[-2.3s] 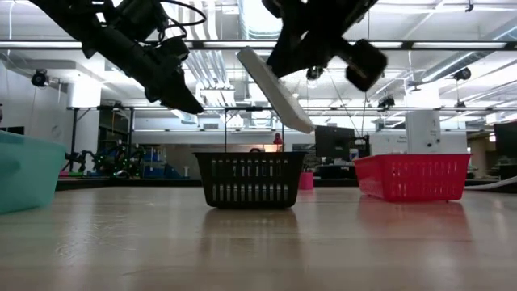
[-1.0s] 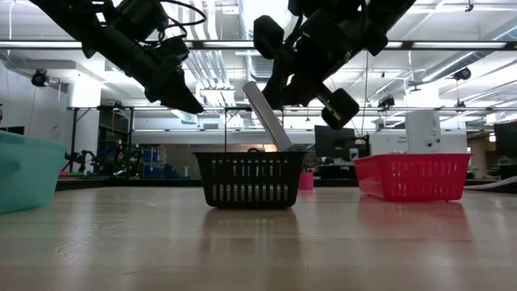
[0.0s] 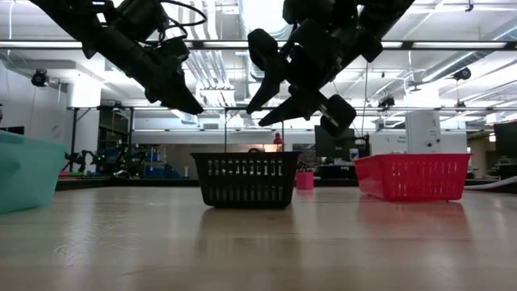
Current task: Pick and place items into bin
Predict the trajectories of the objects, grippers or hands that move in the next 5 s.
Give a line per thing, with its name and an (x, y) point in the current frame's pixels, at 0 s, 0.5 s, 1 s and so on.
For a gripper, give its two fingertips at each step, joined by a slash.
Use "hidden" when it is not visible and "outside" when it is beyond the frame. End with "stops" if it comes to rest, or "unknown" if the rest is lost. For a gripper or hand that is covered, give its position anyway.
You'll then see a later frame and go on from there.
robot's left gripper: (197, 111)/(200, 109) (197, 111)/(200, 109) (197, 111)/(200, 109) (200, 109)/(202, 105) (203, 102)/(203, 97) (203, 82)/(197, 74) (162, 62)/(138, 48) (129, 73)/(98, 53) (147, 94)/(125, 78) (165, 99)/(149, 87) (177, 83)/(161, 70)
robot's right gripper: (257, 123)/(248, 113) (244, 101)/(240, 99) (245, 102)/(243, 103) (243, 100)/(242, 101) (250, 86)/(248, 87) (252, 83)/(250, 84) (255, 88)/(253, 89) (256, 91)/(255, 92) (257, 92)/(255, 93) (257, 93)/(256, 95) (256, 84)/(255, 88)

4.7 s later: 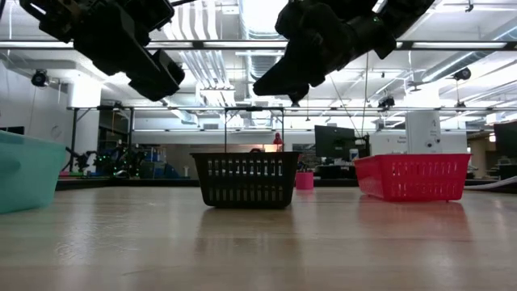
robot's left gripper: (173, 88)/(157, 75) (181, 78)/(165, 64) (180, 78)/(165, 64) (180, 78)/(165, 64) (193, 58)/(179, 41) outside outside outside outside outside outside
robot's right gripper: (255, 90)/(254, 92) (257, 76)/(256, 80) (255, 57)/(253, 62) (249, 57)/(248, 60) (250, 57)/(249, 60) (261, 75)/(259, 78) (262, 77)/(260, 79) (265, 82)/(263, 85) (266, 84)/(264, 86) (268, 93)/(266, 95) (268, 94)/(266, 95)

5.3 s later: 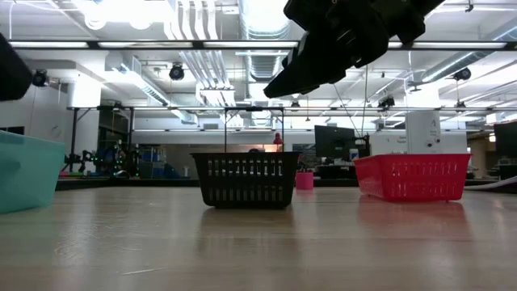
blue and white container: hidden hidden hidden hidden hidden hidden (139, 16) (228, 16) (268, 12) (281, 4) hidden
robot's left gripper: outside outside outside outside outside outside (165, 19)/(129, 5) (254, 25)/(241, 26) (279, 17)/(275, 29) outside/(286, 14) outside/(293, 7)
robot's right gripper: (267, 93)/(266, 95) (268, 93)/(266, 95) (268, 94)/(266, 95) (268, 95)/(266, 96) (269, 96)/(267, 97) (282, 83)/(280, 85) (305, 62)/(303, 64) (324, 19)/(321, 23) (290, 9)/(286, 29) (293, 1)/(286, 24) outside/(285, 12)

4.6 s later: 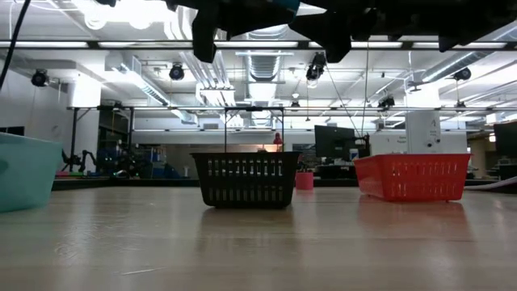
blue and white container: (283, 2) hidden hidden hidden (391, 120) hidden hidden hidden hidden hidden hidden
robot's left gripper: outside/(287, 14) outside/(293, 8) outside/(294, 12) (264, 35)/(264, 53) (262, 50)/(261, 66) (259, 77)/(256, 87) (267, 92)/(267, 85) (257, 100)/(257, 93) (233, 72)/(227, 62) (223, 85)/(215, 75) (225, 81)/(218, 72)
robot's right gripper: (293, 1)/(286, 24) outside/(284, 10) outside/(283, 13) (329, 66)/(330, 73) (388, 118)/(391, 123) (392, 122)/(395, 128) (350, 84)/(353, 91) (315, 95)/(322, 96) (298, 155)/(310, 155) (295, 176)/(308, 175) (304, 180)/(309, 179)

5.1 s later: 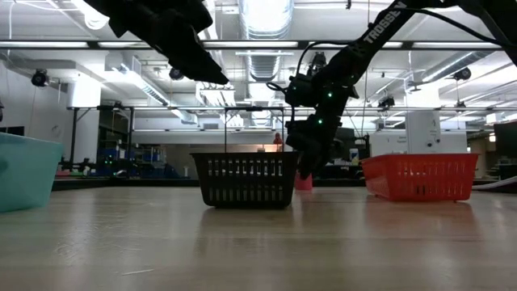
small pink cylinder: (303, 180) (244, 181) (185, 181) (173, 181) (173, 181) (173, 181) (173, 181) (186, 166) (228, 105) (240, 72) (263, 76)
teal plastic bin: (13, 172) (13, 172) (13, 172) (13, 172) (13, 172) (12, 172) (7, 172) (2, 172) stops
robot's left gripper: (226, 81)/(218, 71) (226, 82)/(218, 72) (225, 82)/(218, 72) (193, 129)/(200, 134) (172, 156)/(179, 160) (167, 171)/(173, 177) (169, 175)/(173, 178) (174, 169)/(175, 171) (226, 106)/(224, 103) (235, 77)/(234, 73) (263, 81)/(262, 77)
robot's right gripper: (304, 180)/(309, 179) (310, 162)/(311, 162) (310, 150)/(310, 150) (308, 150)/(310, 150) (307, 150)/(310, 150) (307, 150)/(310, 150) (307, 150)/(310, 150) (307, 150)/(309, 151) (291, 128)/(293, 129) (285, 72)/(286, 76) (277, 69)/(280, 78)

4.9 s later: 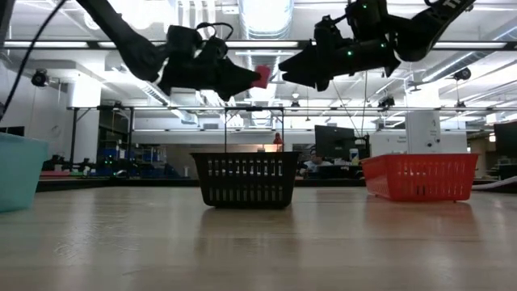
small pink cylinder: (261, 77) (273, 73) (275, 74) (284, 80) (297, 89) (310, 98) hidden hidden hidden hidden hidden
robot's left gripper: (259, 80)/(258, 76) (271, 77)/(269, 73) (273, 75)/(271, 71) (284, 96)/(282, 92) (287, 98)/(285, 93) (286, 99)/(281, 87) (284, 95)/(280, 83) (283, 97)/(280, 85) (282, 97)/(279, 85) (233, 76)/(233, 76) (158, 55)/(158, 55)
robot's right gripper: (278, 69)/(281, 78) (277, 69)/(280, 77) (277, 69)/(280, 76) (281, 84)/(283, 88) (285, 94)/(287, 97) (301, 91)/(303, 96) (352, 100)/(353, 107) (390, 125)/(391, 133) (386, 119)/(387, 135) (341, 95)/(341, 109) (317, 69)/(317, 83)

